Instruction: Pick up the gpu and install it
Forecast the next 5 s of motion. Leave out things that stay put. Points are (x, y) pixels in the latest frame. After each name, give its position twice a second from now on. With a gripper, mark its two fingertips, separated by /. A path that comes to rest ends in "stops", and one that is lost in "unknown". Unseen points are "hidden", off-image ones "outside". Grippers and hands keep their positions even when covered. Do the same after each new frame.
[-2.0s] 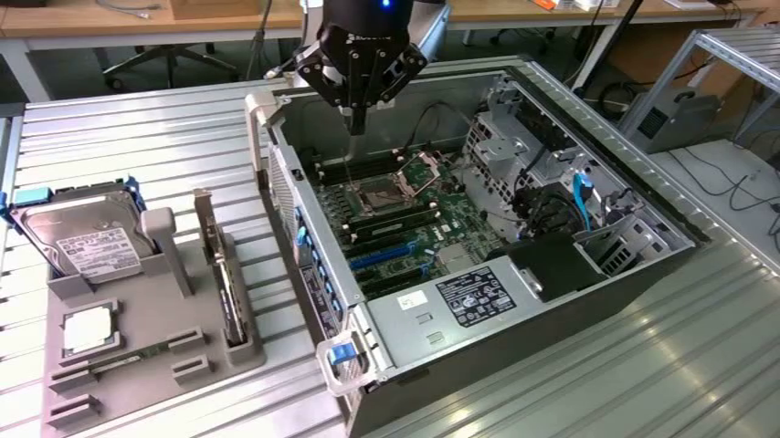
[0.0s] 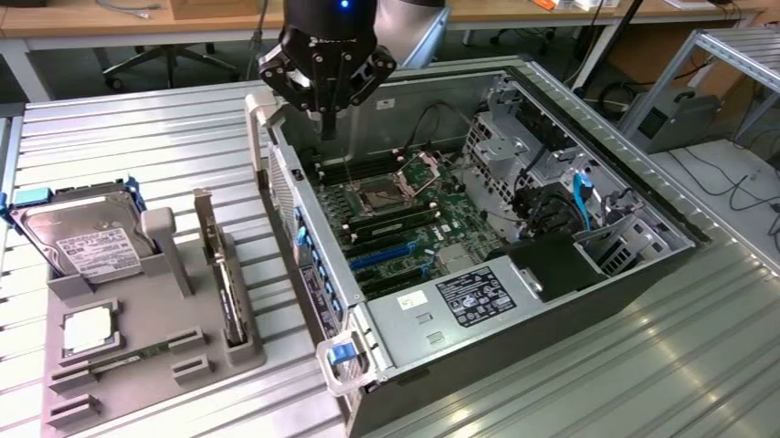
black two-finger gripper: (324, 139)/(331, 137) (314, 141)/(321, 140) (304, 143)/(311, 142) (293, 145)/(300, 144) (280, 148)/(287, 146) (265, 150)/(273, 149) (250, 153)/(258, 152) (235, 156)/(244, 155) (223, 158)/(232, 157) (208, 162)/(217, 160) (199, 164)/(207, 163)

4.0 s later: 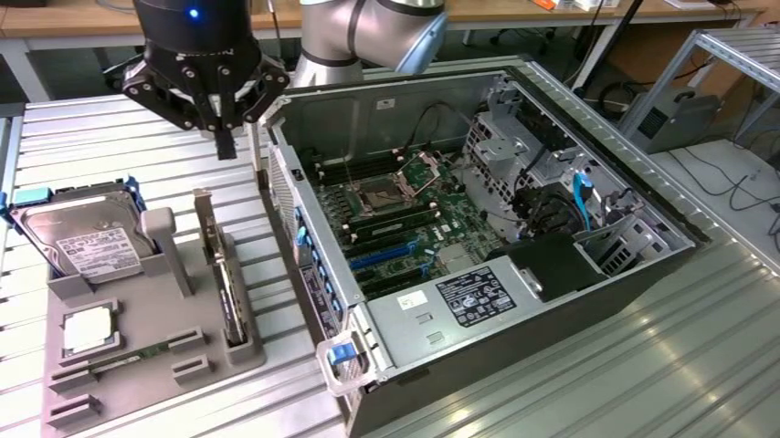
black two-finger gripper: (223, 158)/(232, 157) (208, 162)/(217, 160) (199, 164)/(207, 163) (193, 165)/(201, 164) (193, 166)/(201, 165) (193, 166)/(201, 165) (193, 169)/(201, 168) (194, 173)/(202, 171) (194, 176)/(203, 175) (195, 180)/(203, 179) (195, 183)/(204, 182)

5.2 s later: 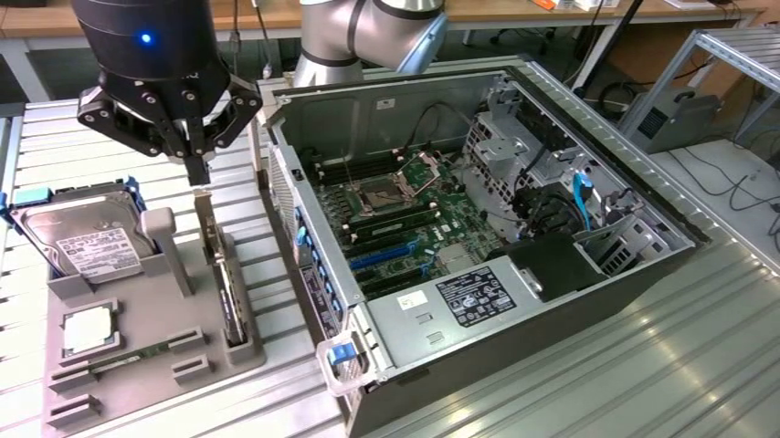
black two-finger gripper: (195, 185)/(204, 184) (195, 188)/(204, 187) (195, 193)/(205, 191) (195, 197)/(205, 196) (194, 203)/(203, 202) (192, 209)/(202, 208) stops

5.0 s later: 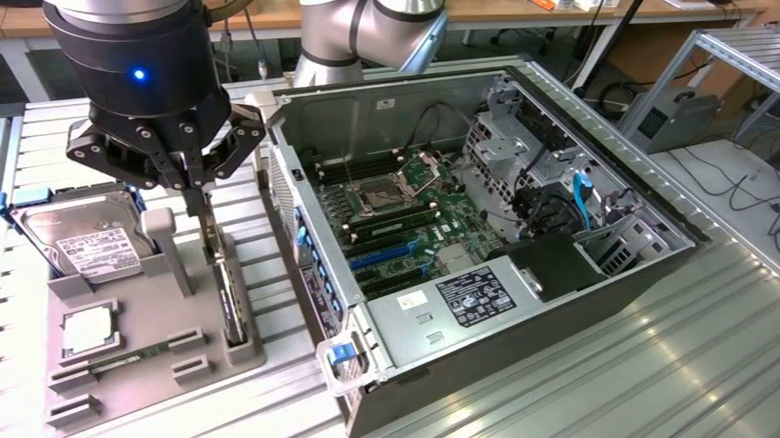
black two-finger gripper: (193, 215)/(202, 214) (187, 216)/(209, 213) (182, 217)/(215, 211) (175, 218)/(221, 211) (171, 219)/(225, 209) (171, 220)/(225, 210) (174, 228)/(228, 218) (178, 237)/(231, 228) (181, 244)/(232, 235) (184, 252)/(233, 242) (186, 259)/(234, 249)

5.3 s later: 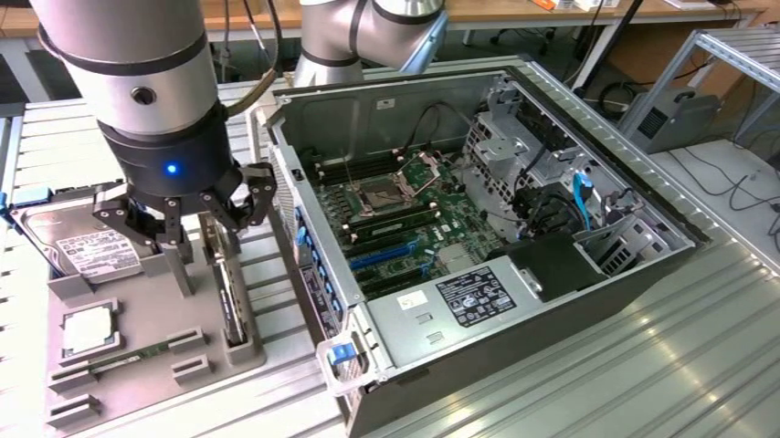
black two-finger gripper: (188, 263)/(235, 253) (190, 269)/(237, 259) (192, 274)/(239, 265) (195, 280)/(240, 270) (197, 286)/(242, 276) (199, 291)/(243, 281) (200, 296)/(244, 286) (201, 298)/(244, 289) stops

